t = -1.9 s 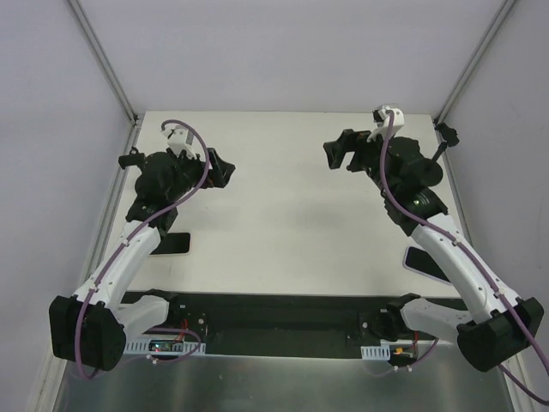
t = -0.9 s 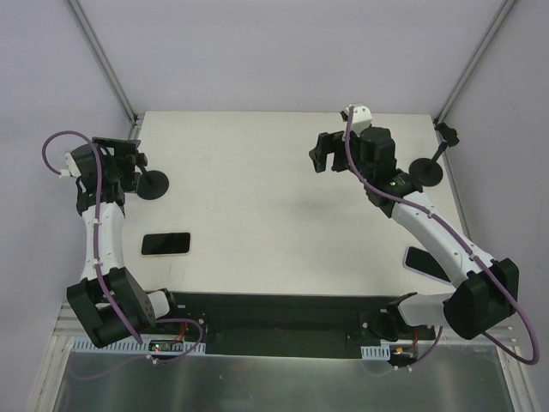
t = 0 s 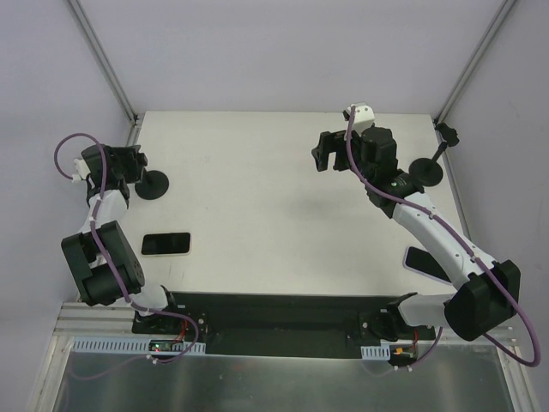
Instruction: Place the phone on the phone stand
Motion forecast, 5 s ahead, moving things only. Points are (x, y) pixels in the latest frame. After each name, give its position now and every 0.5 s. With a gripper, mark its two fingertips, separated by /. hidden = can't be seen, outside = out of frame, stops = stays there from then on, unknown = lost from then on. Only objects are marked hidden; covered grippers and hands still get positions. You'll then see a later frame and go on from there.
black phone stand: (145, 175) (166, 176) (241, 207) (251, 208) (250, 210) (251, 210) (251, 209) (262, 204) (268, 202) stops
robot's left gripper: (140, 162)/(137, 146) (163, 157)/(162, 148) (242, 190)/(245, 180) (249, 202)/(258, 175) (186, 180)/(206, 171) (196, 169)/(225, 168) (208, 174)/(233, 173) (228, 184)/(246, 181) (196, 217)/(214, 194) (172, 260)/(183, 231) (169, 260)/(175, 232)
robot's right gripper: (314, 150)/(343, 143) (314, 151)/(344, 144) (312, 154)/(341, 147) (301, 164)/(326, 152) (237, 213)/(258, 189) (245, 200)/(263, 185) (254, 193)/(257, 190) (264, 190)/(269, 185) (270, 198)/(284, 181) (271, 206)/(288, 183) (275, 207)/(292, 183)

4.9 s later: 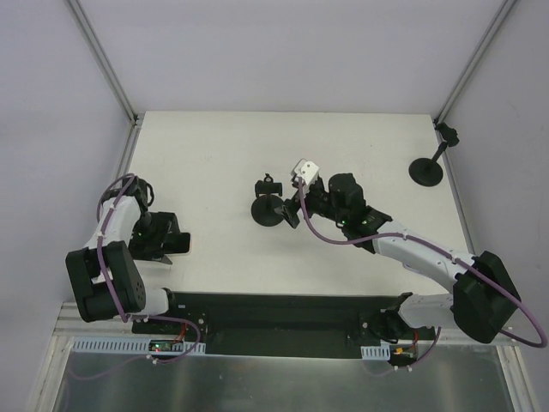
black phone with cream case: (166, 244) (166, 244) (166, 244) (166, 244) (167, 244) (172, 221) (213, 182) (258, 184) (276, 206) (280, 217) (282, 220)
robot's left gripper: (170, 262)/(178, 234) (169, 256)/(172, 228) (168, 258)/(171, 230) (168, 259)/(170, 232) (169, 253)/(171, 235) (164, 237)/(170, 216) (208, 175)/(222, 167) (252, 178)/(269, 187) (270, 195)/(283, 216) (272, 215)/(281, 238) (269, 217)/(279, 241)
robot's right gripper: (275, 209)/(292, 185) (275, 207)/(292, 183) (275, 207)/(292, 183) (275, 207)/(292, 183) (275, 205)/(293, 181) (277, 201)/(297, 180) (276, 199)/(298, 177) (287, 176)/(313, 157) (294, 196)/(313, 185) (278, 212)/(290, 207) (276, 216)/(278, 215)

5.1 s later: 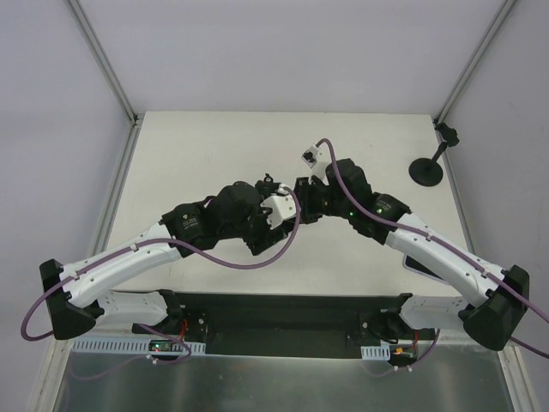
black phone with cream case: (282, 220) (287, 194) (268, 156) (262, 160) (256, 165) (254, 167) (255, 178) (251, 176) (253, 182) (261, 188) (257, 186)
robot's left gripper: (267, 216)/(277, 240) (236, 172)/(262, 196) (238, 159)/(249, 170) (244, 154)/(240, 154) (243, 160)/(241, 161) (245, 162)/(245, 162) (246, 172)/(246, 173) (243, 169)/(244, 170) (244, 174)/(245, 175) (259, 181)/(259, 183) (251, 168)/(254, 181)
robot's right gripper: (276, 215)/(278, 215) (298, 187)/(300, 187) (282, 150)/(284, 149) (288, 147)/(289, 146) (265, 159)/(265, 158) (269, 160)/(270, 159) (264, 155)/(273, 141) (267, 176)/(277, 157) (272, 196)/(279, 176) (264, 202)/(264, 199) (257, 198)/(257, 196)

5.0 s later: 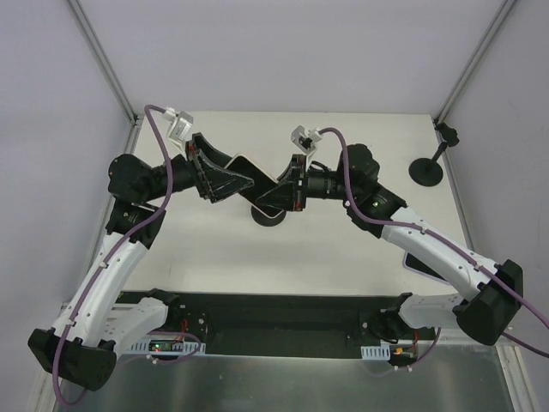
black phone stand: (269, 202) (269, 202) (269, 202) (269, 202) (269, 202) (269, 202) (268, 203) (267, 207) (266, 214) (266, 218) (264, 218)
black phone with cream case: (256, 186) (258, 178) (258, 179) (242, 188) (234, 200) (232, 204) (234, 202) (251, 204) (273, 209) (287, 211) (280, 209)
robot's left gripper: (251, 167)/(253, 180) (254, 156)/(253, 162) (257, 158)/(256, 160) (231, 169)/(232, 171) (239, 182)/(241, 184) (229, 186)/(231, 188) (227, 180)/(229, 181) (261, 201)/(261, 203) (287, 210)/(286, 213) (295, 204)/(295, 207) (288, 198)/(287, 200)
robot's right gripper: (257, 197)/(257, 195) (257, 188)/(257, 187) (257, 183)/(261, 171) (268, 166)/(288, 152) (281, 183)/(304, 173) (275, 190)/(288, 184) (282, 186)/(283, 185) (278, 193)/(279, 192) (280, 195)/(280, 194) (279, 196)/(279, 195) (275, 195)/(276, 194)

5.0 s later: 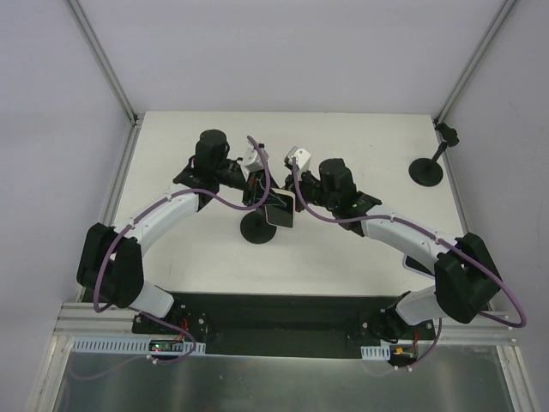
black phone stand: (263, 218) (263, 217) (261, 219) (263, 217) (270, 214) (249, 191) (239, 195) (230, 194) (257, 199) (266, 210) (266, 210)
black phone with cream case: (280, 209) (279, 207) (277, 208) (275, 206) (275, 206) (255, 177) (246, 180) (233, 178) (258, 187) (265, 199) (264, 199)
robot's left gripper: (288, 198)/(287, 200) (287, 194)/(286, 197) (283, 198)/(283, 200) (281, 193)/(281, 196) (271, 192)/(273, 194) (255, 165)/(258, 166) (241, 167)/(244, 168) (222, 166)/(225, 167) (271, 179)/(271, 181) (271, 171)/(275, 187) (210, 133)/(237, 145)
robot's right gripper: (275, 195)/(276, 194) (275, 194)/(276, 193) (273, 196)/(274, 195) (278, 191)/(279, 191) (289, 198)/(290, 197) (281, 200)/(292, 197) (305, 191)/(320, 187) (300, 193)/(315, 188) (281, 208)/(300, 193) (270, 213)/(293, 193) (263, 194)/(295, 184)

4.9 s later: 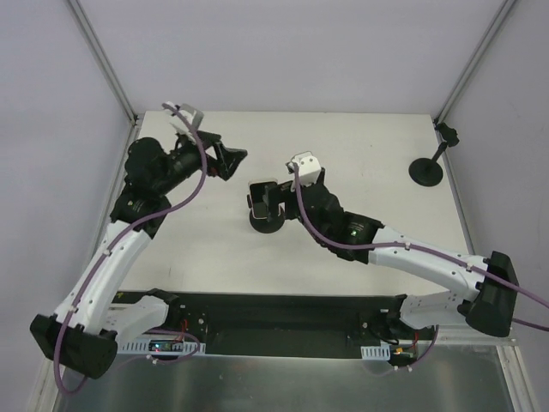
black phone stand: (266, 210) (266, 210) (266, 210) (266, 208) hidden hidden hidden hidden (262, 157) stops
black phone with cream case: (264, 199) (264, 199) hidden hidden hidden hidden hidden hidden (259, 142) stops
robot's left gripper: (223, 136)/(247, 150) (184, 135)/(215, 139) (184, 136)/(215, 140) (183, 136)/(213, 139) (184, 140)/(215, 143) (181, 141)/(211, 143) (176, 144)/(208, 144) (176, 144)/(207, 144) (176, 144)/(207, 144) (195, 143)/(225, 148) (217, 151)/(243, 156)
robot's right gripper: (266, 195)/(298, 184) (249, 190)/(283, 181) (247, 187)/(281, 180) (251, 182)/(277, 179) (251, 163)/(276, 159) (245, 139)/(269, 138) (247, 127)/(270, 126) (243, 123)/(273, 123) (264, 120)/(298, 118) (393, 142)/(425, 156) (441, 149)/(463, 172)

